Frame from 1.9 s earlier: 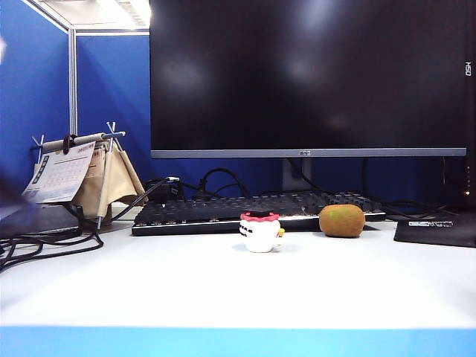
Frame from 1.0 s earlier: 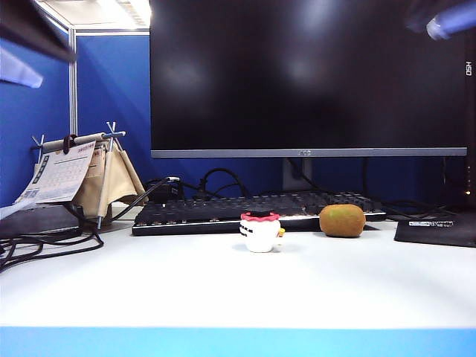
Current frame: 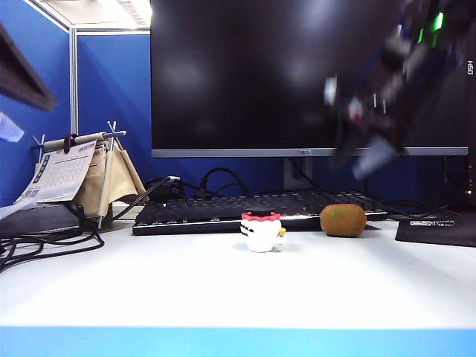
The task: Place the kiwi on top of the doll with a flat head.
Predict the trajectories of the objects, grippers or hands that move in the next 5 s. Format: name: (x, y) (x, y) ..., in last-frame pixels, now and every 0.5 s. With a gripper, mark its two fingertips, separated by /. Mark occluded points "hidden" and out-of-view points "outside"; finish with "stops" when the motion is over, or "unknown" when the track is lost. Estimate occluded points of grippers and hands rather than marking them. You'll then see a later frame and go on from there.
brown kiwi: (342, 221) (341, 219) (348, 221) (338, 153) hidden hidden hidden (280, 59) (264, 120) (262, 147) (261, 173)
robot's left gripper: (27, 138)/(58, 108) (9, 157)/(45, 127) (18, 142)/(57, 115) (18, 136)/(60, 107) outside outside outside outside outside stops
robot's right gripper: (329, 166)/(353, 175) (332, 219)/(356, 219) (324, 228)/(344, 233) (310, 156)/(321, 171) outside/(298, 20) outside outside (239, 74)/(258, 87) (228, 131)/(247, 139) (237, 191)/(257, 197) (233, 193)/(252, 197)

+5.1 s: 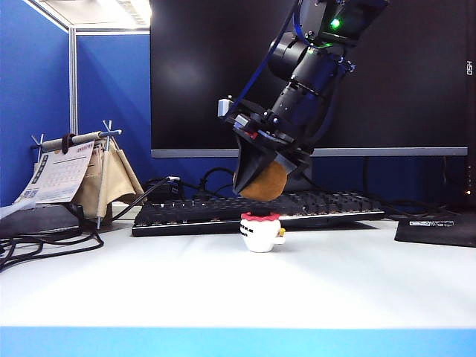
brown kiwi: (260, 180) (261, 188) (262, 189) (253, 191) (192, 230) (93, 235) (65, 241) (71, 243) (67, 245) (74, 244) (132, 188)
robot's left gripper: outside outside outside outside outside outside/(35, 125) outside outside stops
robot's right gripper: (233, 193)/(252, 198) (233, 204)/(252, 208) (234, 209)/(258, 214) (231, 171)/(258, 177) (227, 106)/(255, 119) (209, 99)/(238, 120) (88, 65)/(127, 97) (26, 131)/(76, 156) (9, 251)/(71, 260) (29, 263)/(85, 266) (82, 207)/(112, 211)

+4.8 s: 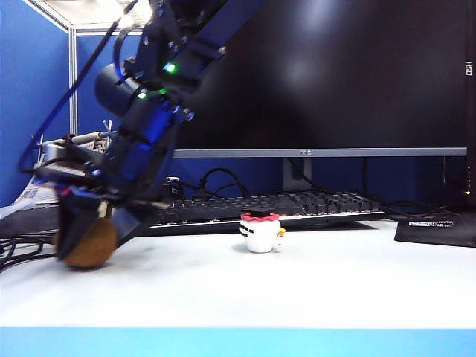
brown kiwi: (86, 241) (207, 113) (255, 132) (260, 171) (262, 184) (262, 184) (262, 184) (260, 184) (324, 220) (423, 256) (461, 261)
robot's right gripper: (54, 259)/(88, 261) (213, 128)/(235, 136) (240, 144)/(261, 151) (240, 186)/(262, 191) (246, 202)/(268, 206) (244, 201)/(266, 205) (246, 202)/(268, 206) (241, 200)/(266, 206) (239, 200)/(267, 207) (279, 151)/(307, 159) (379, 169)/(414, 179)

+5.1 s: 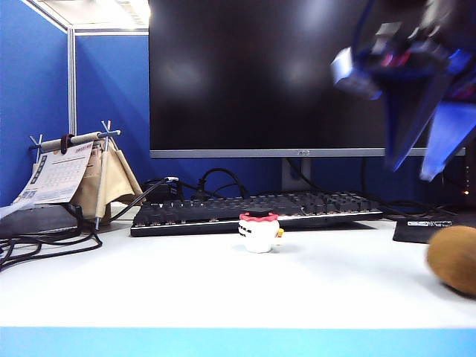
brown kiwi: (464, 260) (475, 257) (475, 259) (475, 260) (475, 261) (423, 221) (341, 129) (289, 138) (269, 166) (253, 182) (261, 188)
robot's right gripper: (388, 167)/(424, 177) (427, 163)/outside (428, 204)/outside (448, 256)/outside (454, 284)/outside (433, 270)/outside (326, 128)/(357, 140) (277, 135)/(305, 147) (254, 170)/(281, 178) (241, 179)/(268, 187) (250, 197)/(277, 202)

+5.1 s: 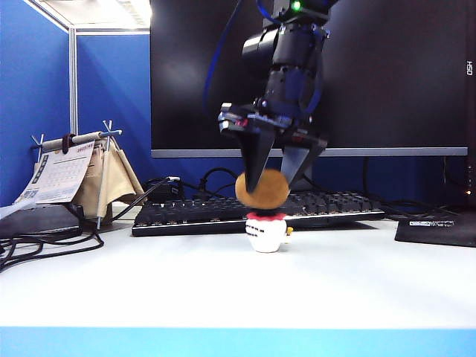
brown kiwi: (263, 189) (258, 167) (265, 169) (263, 178) (266, 185) (267, 189) stops
robot's right gripper: (250, 194)/(277, 199) (245, 172)/(272, 177) (252, 174)/(278, 180) (250, 183)/(277, 189) (253, 190)/(281, 196) (253, 196)/(283, 202) (250, 195)/(286, 202) (235, 134)/(278, 147) outside outside outside

